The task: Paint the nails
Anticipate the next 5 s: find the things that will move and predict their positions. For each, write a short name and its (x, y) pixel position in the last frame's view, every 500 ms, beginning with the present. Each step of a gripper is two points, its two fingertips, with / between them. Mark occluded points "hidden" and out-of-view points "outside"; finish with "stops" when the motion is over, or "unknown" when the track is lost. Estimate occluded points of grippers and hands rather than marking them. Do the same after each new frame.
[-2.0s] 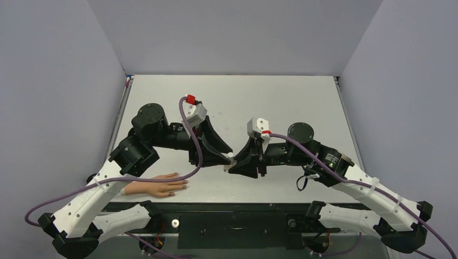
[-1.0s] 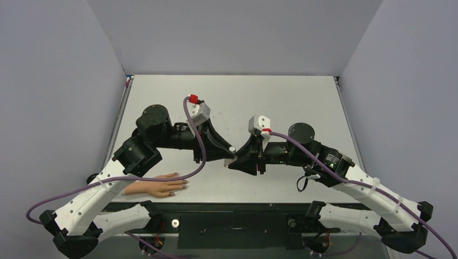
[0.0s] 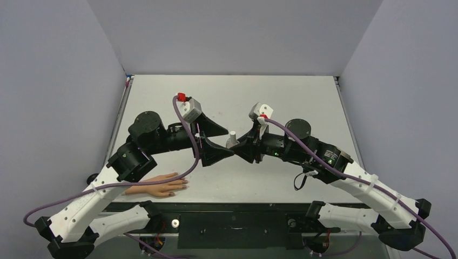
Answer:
clear nail polish bottle: (232, 144) (238, 162) (235, 164) (232, 165) (230, 160) (228, 151) (230, 146) (234, 156) (232, 162) (230, 159) (229, 155)
white cap with brush: (233, 135) (240, 154) (237, 154) (233, 155) (231, 150) (229, 142) (231, 138) (236, 148) (234, 153) (231, 150) (230, 146)
robot's left gripper: (228, 132)/(234, 151) (231, 150)/(230, 162) (235, 153)/(233, 163) (237, 155)/(236, 161) (237, 147)/(237, 151) (231, 133)/(233, 136) (223, 126)/(234, 147) (220, 139)/(220, 158) (228, 149)/(225, 161) (231, 154)/(228, 165) (232, 157)/(231, 160)
robot's right gripper: (230, 148)/(232, 143) (236, 167)/(237, 160) (233, 170)/(233, 163) (230, 169)/(230, 163) (230, 161)/(231, 155) (226, 147)/(228, 142) (228, 153)/(230, 147) (233, 161)/(234, 155) (232, 167)/(232, 161) (229, 169)/(228, 162) (227, 170)/(227, 164)

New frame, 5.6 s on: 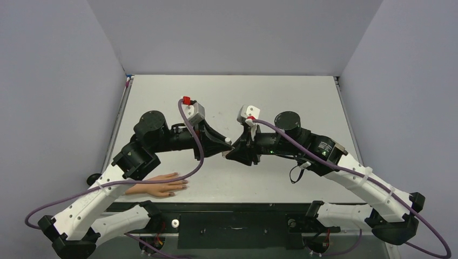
clear nail polish bottle: (228, 151) (227, 144) (232, 146) (232, 162) (232, 165) (231, 165) (228, 156) (225, 147) (228, 151) (234, 166) (235, 171)
white cap with brush: (228, 142) (227, 135) (232, 138) (233, 153) (234, 156) (233, 156) (229, 147) (225, 138) (227, 143) (233, 158) (232, 164)
robot's left gripper: (231, 144)/(232, 147) (228, 134)/(232, 140) (225, 136)/(230, 153) (228, 153)/(227, 169) (233, 154)/(231, 166) (234, 156)/(234, 164) (235, 156)/(234, 159) (226, 136)/(228, 139) (217, 130)/(226, 145) (218, 143)/(219, 163) (225, 154)/(224, 171)
robot's right gripper: (227, 155)/(228, 149) (226, 148)/(228, 143) (230, 152)/(232, 147) (231, 167)/(231, 161) (232, 171)/(231, 164) (230, 173)/(230, 166) (230, 170)/(230, 163) (223, 151)/(226, 146) (224, 153)/(226, 148) (235, 173)/(235, 167) (236, 175)/(236, 169)

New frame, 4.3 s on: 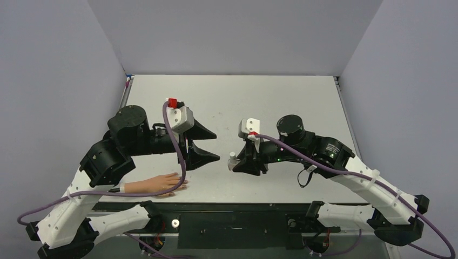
white cap with brush: (233, 156) (233, 164) (230, 163) (229, 163) (228, 162) (227, 160) (226, 157) (223, 155) (214, 154) (204, 154) (191, 157)
robot's left gripper: (216, 137)/(220, 156) (224, 154)/(223, 171) (228, 157)/(227, 170) (230, 160)/(229, 170) (231, 162)/(231, 167) (231, 162)/(231, 165) (229, 156)/(229, 159) (227, 153)/(228, 157) (223, 150)/(224, 154) (208, 151)/(209, 155) (192, 153)/(194, 154)

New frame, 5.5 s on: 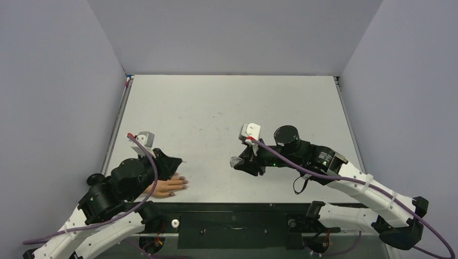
robot's left gripper: (178, 158)/(180, 159) (179, 171)/(182, 170) (181, 175)/(184, 175) (181, 177)/(184, 176) stops

